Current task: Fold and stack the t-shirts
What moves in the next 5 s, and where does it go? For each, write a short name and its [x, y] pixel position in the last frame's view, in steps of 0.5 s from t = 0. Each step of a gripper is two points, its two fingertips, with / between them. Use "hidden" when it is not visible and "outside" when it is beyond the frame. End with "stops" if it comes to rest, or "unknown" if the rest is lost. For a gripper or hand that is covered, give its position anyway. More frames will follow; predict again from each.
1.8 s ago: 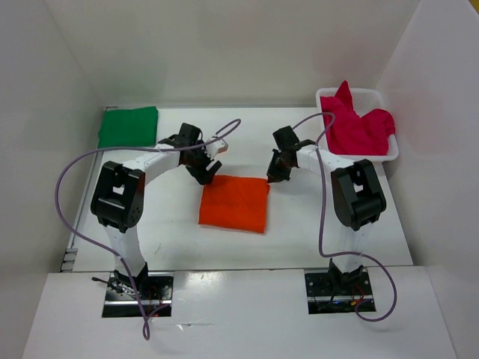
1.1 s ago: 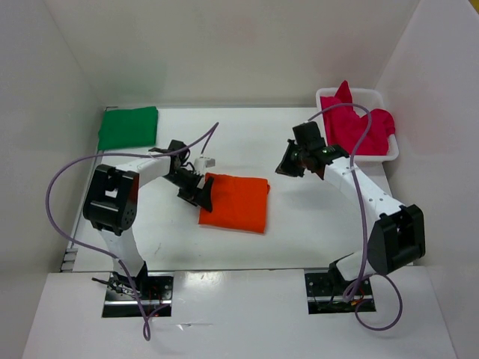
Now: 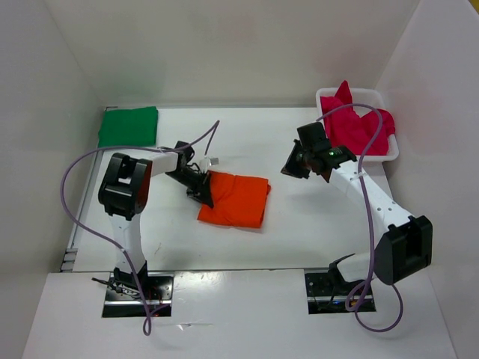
orange folded t-shirt: [235, 200] [203, 168] [170, 136] [142, 111] [138, 119] [132, 121] stops
crimson t-shirt: [354, 127] [354, 127] [354, 127] [354, 127] [354, 127] [354, 127] [354, 127] [354, 127] [354, 126] [353, 124] [339, 117]
robot's left gripper: [213, 206]/[213, 206] [174, 157]/[174, 157] [153, 127]/[153, 127] [127, 105]/[127, 105] [114, 128]/[124, 132] [80, 125]/[98, 128] [109, 113]/[128, 118] [155, 127]/[171, 137] [163, 143]/[179, 151] stops
robot's right gripper: [283, 171]/[283, 171] [283, 170]/[283, 170] [282, 171]/[282, 171] [281, 172]/[281, 172] [277, 168]/[277, 168] [273, 167]/[273, 167] [278, 156]/[292, 162] [329, 121]/[346, 135] [352, 121]/[366, 135] [350, 122]/[350, 122] [336, 85]/[336, 85]

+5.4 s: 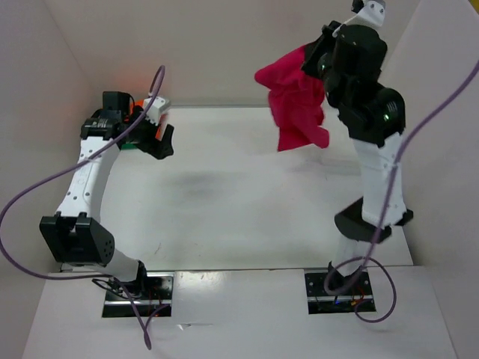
crimson t-shirt: [296, 98] [227, 200] [222, 216] [224, 212] [229, 188] [234, 172] [253, 146] [249, 151] [244, 157] [241, 161] [241, 161]
robot's left gripper: [154, 139]/[173, 152] [134, 143]/[157, 155] [135, 150]/[157, 162] [138, 151]/[159, 162] [138, 151]/[160, 162] [139, 151]/[160, 162] [139, 151]/[161, 162] [139, 149]/[161, 160] [157, 149]/[174, 161] [174, 170]/[189, 184] [170, 174]/[186, 189]
robot's right gripper: [308, 47]/[308, 47] [248, 102]/[269, 104] [234, 191]/[256, 184] [215, 263]/[225, 257] [242, 180]/[242, 180] [240, 125]/[240, 125] [250, 105]/[250, 105] [254, 50]/[254, 50] [248, 90]/[272, 97] [254, 135]/[280, 137] [253, 173]/[275, 173]

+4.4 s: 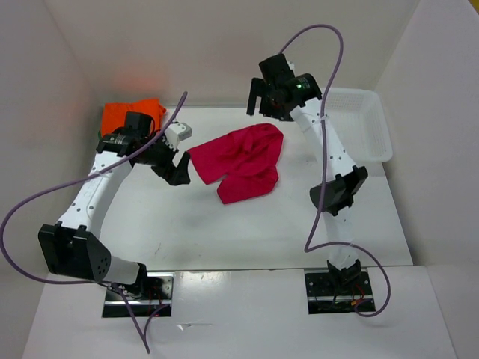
crimson t-shirt: [241, 161] [241, 161] [238, 165] [218, 187] [207, 202] [211, 199] [219, 198] [233, 199] [240, 196] stops
robot's left gripper: [175, 167]/[190, 181] [171, 175]/[186, 189] [168, 173]/[184, 188] [162, 160]/[180, 176] [159, 176]/[175, 194] [173, 195]/[185, 213] [173, 165]/[180, 171] [178, 183]/[185, 203] [180, 225]/[173, 248] [178, 230]/[166, 249] [176, 234]/[176, 234]
robot's right gripper: [252, 114]/[278, 118] [257, 175]/[280, 175] [260, 181]/[260, 181] [185, 160]/[208, 153] [218, 179]/[242, 173] [242, 189]/[242, 189] [275, 200]/[275, 200] [269, 199]/[284, 204] [271, 181]/[288, 187] [276, 178]/[293, 185] [276, 163]/[293, 169]

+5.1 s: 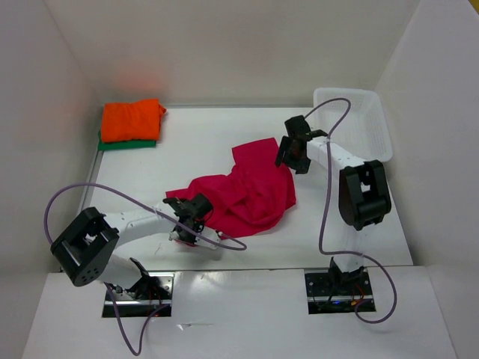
crimson t-shirt: [240, 196] [245, 194] [245, 151] [241, 146] [239, 143] [242, 126] [235, 165] [229, 106] [233, 137] [237, 175] [238, 177]
robot's left gripper: [179, 234]/[179, 234] [189, 215]/[189, 215] [133, 132]/[133, 132] [153, 200]/[153, 200] [137, 78]/[137, 78] [149, 121]/[149, 121] [153, 192]/[153, 192] [118, 43]/[118, 43] [140, 121]/[140, 121] [149, 203]/[149, 203] [148, 208]/[148, 208]
robot's right gripper: [279, 167]/[295, 172] [280, 169]/[280, 169] [319, 99]/[319, 99] [296, 208]/[296, 208] [303, 66]/[303, 66] [323, 102]/[323, 102] [300, 194]/[300, 194] [341, 24]/[341, 24] [314, 98]/[314, 98] [293, 214]/[293, 214] [302, 195]/[302, 195]

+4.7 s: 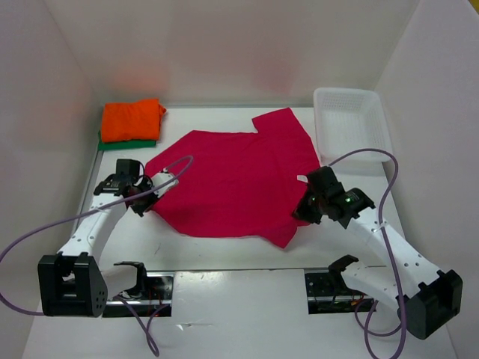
crimson t-shirt: [238, 180] [238, 175] [238, 170] stops
robot's left gripper: [148, 206]/[148, 206] [149, 203]/[149, 203] [149, 181]/[149, 181] [140, 192]/[140, 192] [137, 213]/[137, 213] [138, 204]/[138, 204] [140, 203]/[140, 203] [140, 201]/[140, 201] [128, 191]/[142, 195] [120, 185]/[135, 189] [132, 202]/[146, 205]
robot's right gripper: [292, 215]/[292, 215] [304, 182]/[304, 182] [302, 163]/[302, 163] [305, 163]/[305, 163] [304, 185]/[304, 185] [299, 174]/[299, 174] [297, 167]/[297, 167] [298, 162]/[298, 162] [289, 155]/[307, 160] [297, 189]/[316, 197] [307, 198]/[320, 207]

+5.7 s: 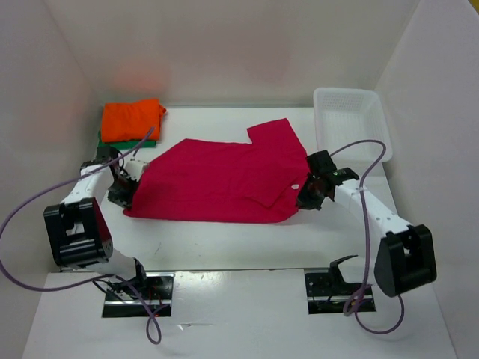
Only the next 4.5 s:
crimson t-shirt: [225, 178] [225, 185] [224, 191] [224, 198] stops
robot's left gripper: [131, 208]/[131, 208] [97, 215]/[119, 227] [179, 155]/[190, 180] [258, 212]/[252, 235] [262, 222]/[258, 234] [268, 226]/[266, 231] [265, 230]/[262, 236] [261, 227]/[261, 227] [250, 199]/[250, 201] [261, 216]/[258, 226]
robot's right gripper: [298, 206]/[298, 206] [280, 229]/[305, 241] [287, 203]/[306, 222] [330, 159]/[341, 184] [328, 162]/[341, 184] [325, 164]/[339, 186] [324, 165]/[338, 186] [323, 165]/[338, 186] [322, 165]/[337, 186] [320, 168]/[335, 189]

